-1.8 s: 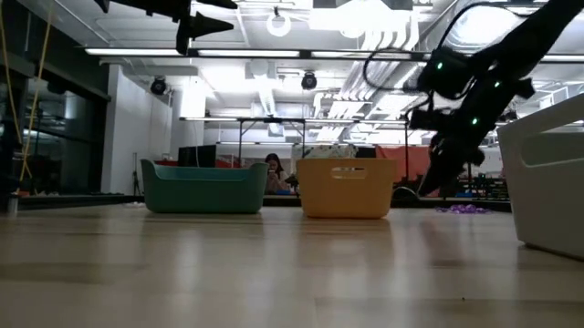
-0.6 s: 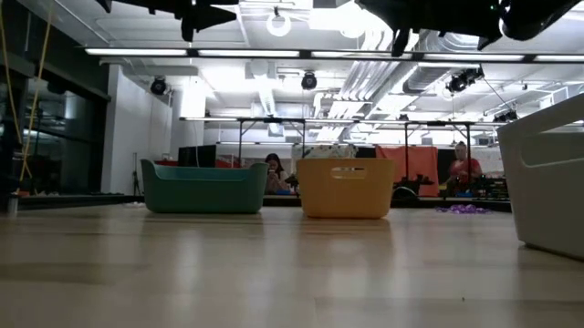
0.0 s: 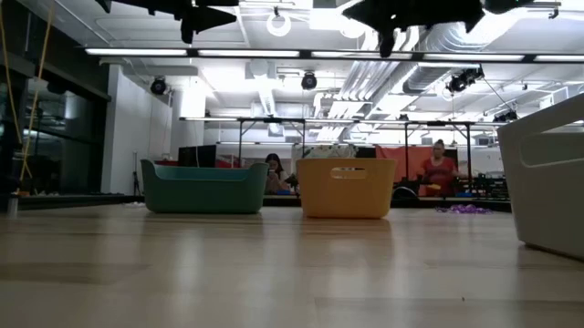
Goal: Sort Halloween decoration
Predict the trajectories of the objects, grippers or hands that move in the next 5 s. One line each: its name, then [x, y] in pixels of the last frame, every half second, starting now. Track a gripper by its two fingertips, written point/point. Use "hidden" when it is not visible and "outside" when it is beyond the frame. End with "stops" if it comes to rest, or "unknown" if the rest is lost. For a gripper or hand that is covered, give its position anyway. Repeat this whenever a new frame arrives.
robot's left gripper: [236, 19]/[238, 5] [235, 24]/[238, 10] [235, 25]/[238, 11] [235, 25]/[238, 11] [235, 25]/[238, 11] [235, 25]/[238, 11] [235, 26]/[238, 12] [235, 25]/[238, 10] [195, 80]/[206, 75] [107, 173]/[124, 174] [98, 179]/[116, 182]
robot's right gripper: [342, 19]/[342, 19] [327, 126]/[327, 126] [330, 197]/[330, 197] [323, 205]/[323, 205] [324, 161]/[326, 164] [342, 44]/[342, 55] outside/[351, 14] outside/[350, 8] outside/[350, 11] [350, 2]/[350, 21] [350, 2]/[350, 21]

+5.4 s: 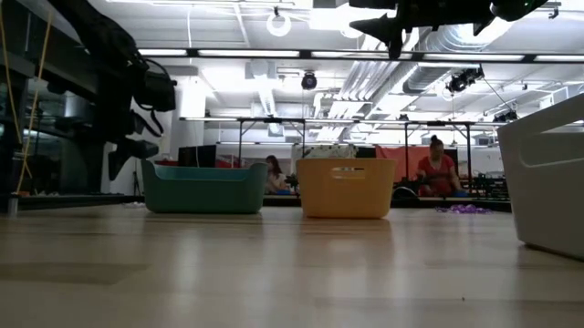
green plastic basket: [204, 187] [213, 187] [224, 188] [224, 188] [230, 188] stops
robot's left gripper: [95, 172]/[111, 178] [103, 180]/[118, 187] [119, 185]/[135, 190] [124, 196]/[140, 197] [127, 204]/[138, 206] [131, 206]/[137, 207] [123, 195]/[123, 195] [195, 85]/[195, 84] outside outside [326, 46]/[326, 45]
robot's right gripper: [350, 5]/[350, 24] [350, 6]/[350, 25] [350, 8]/[350, 27] [350, 8]/[350, 27] [350, 9]/[350, 28] [350, 14]/[350, 32] [350, 14]/[350, 32] outside/[350, 18] outside outside outside

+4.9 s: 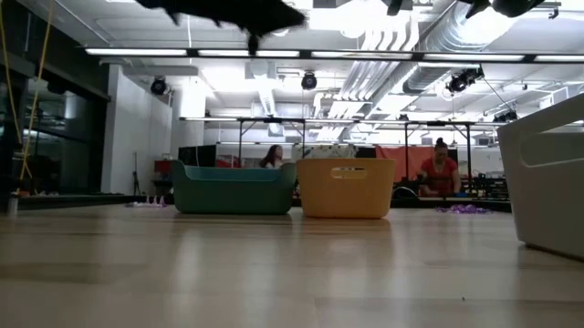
green plastic basket: [234, 188] [234, 188] [234, 188] [235, 174] [244, 186] [245, 189] [245, 189] [245, 189] [227, 189] stops
robot's left gripper: [308, 25]/[308, 24] [359, 126]/[360, 126] [343, 178]/[343, 178] [343, 196]/[343, 196] [342, 194]/[345, 193] [310, 148]/[315, 145] [242, 149]/[243, 149] [194, 174]/[194, 174] [181, 173]/[181, 173] [219, 130]/[219, 130] [255, 48]/[255, 48]
robot's right gripper: outside outside outside outside outside outside outside outside outside outside/[355, 9] [382, 80]/[394, 87]

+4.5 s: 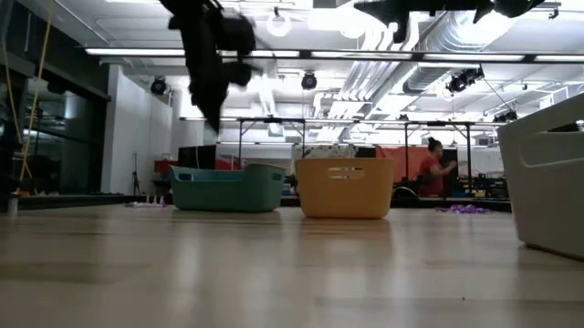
small purple decoration: [475, 210] [475, 210] [475, 210] [475, 210] [475, 210] [475, 210] [475, 210] [474, 202] [419, 135] hidden hidden
robot's left gripper: [219, 130]/[219, 130] [255, 48]/[255, 48] [255, 79]/[255, 79] [255, 78]/[255, 78] [255, 78]/[255, 78] [255, 78]/[255, 78] [255, 78]/[255, 78] [255, 79]/[255, 79] [254, 80]/[254, 80] [262, 64]/[262, 64] [270, 32]/[270, 32]
robot's right gripper: outside/[355, 9] [382, 80]/[394, 87] [455, 172]/[475, 172] [471, 206]/[483, 205] [471, 211]/[482, 209] [474, 212]/[483, 210] [479, 212]/[479, 212] [473, 199]/[473, 199] [412, 131]/[412, 131] [361, 17]/[361, 17] outside

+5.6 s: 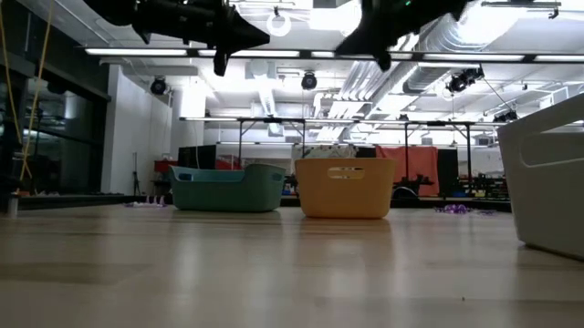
robot's left gripper: [269, 40]/[269, 40] [269, 40]/[269, 40] [269, 40]/[269, 40] [269, 41]/[269, 41] [269, 41]/[269, 41] [268, 45]/[268, 45] [268, 45]/[268, 45] [268, 45]/[268, 45] [266, 53]/[266, 53] [257, 12]/[257, 12] outside
robot's right gripper: [336, 57]/[336, 57] [330, 157]/[330, 157] [336, 197]/[336, 197] [335, 198]/[335, 198] [327, 198]/[327, 198] [325, 202]/[325, 202] [328, 202]/[330, 201] [338, 138]/[339, 141] [356, 69]/[358, 78] [355, 3]/[352, 21] outside/[350, 1]

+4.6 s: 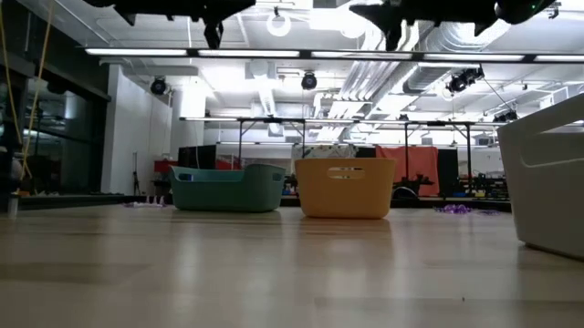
green plastic basket: [227, 189] [227, 189] [227, 189] [227, 189] [227, 189] [225, 187] [222, 185] [218, 185] stops
robot's left gripper: [255, 1]/[255, 1] outside [223, 69]/[227, 64] [129, 163]/[147, 161] [120, 191]/[138, 190] [125, 204]/[144, 204] [133, 206]/[144, 206] [136, 205]/[136, 205] [141, 161]/[141, 161] [229, 21]/[229, 21] outside
robot's right gripper: outside/[350, 7] outside/[350, 1] outside/[349, 13] [351, 3]/[350, 21] [351, 8]/[350, 25] [351, 8]/[350, 26] [351, 8]/[350, 26] [351, 9]/[350, 27] [351, 9]/[350, 27] [351, 7]/[350, 25] outside

